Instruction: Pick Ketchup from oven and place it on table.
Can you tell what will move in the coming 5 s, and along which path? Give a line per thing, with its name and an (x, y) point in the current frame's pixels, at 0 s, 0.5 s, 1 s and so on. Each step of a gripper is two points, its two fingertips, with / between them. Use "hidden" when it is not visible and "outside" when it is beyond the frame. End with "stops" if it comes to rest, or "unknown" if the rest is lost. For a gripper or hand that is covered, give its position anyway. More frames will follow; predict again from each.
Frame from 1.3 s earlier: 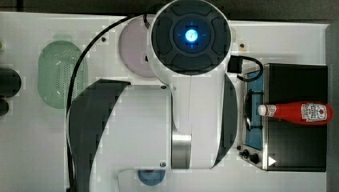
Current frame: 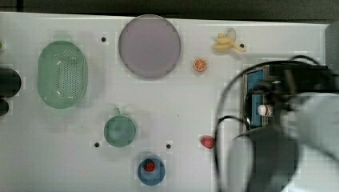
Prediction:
red ketchup bottle: (298, 113) (298, 113) (298, 113) (299, 110) (300, 107) (307, 102) (309, 95) (275, 90) (221, 87) (166, 87) hidden
gripper: (271, 128)/(260, 93) (313, 139)/(311, 107) (313, 135)/(314, 107) (311, 125)/(314, 98) (296, 123)/(299, 102) (306, 118)/(308, 99) (319, 104)/(320, 82) (297, 103)/(290, 75) (207, 85)/(193, 63) (167, 101)/(154, 88) (183, 118)/(173, 105)

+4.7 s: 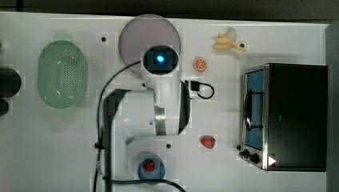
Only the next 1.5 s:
gripper: (172, 110)/(159, 97) (189, 121)/(176, 105) (186, 122)/(172, 106) (193, 94)/(176, 69)

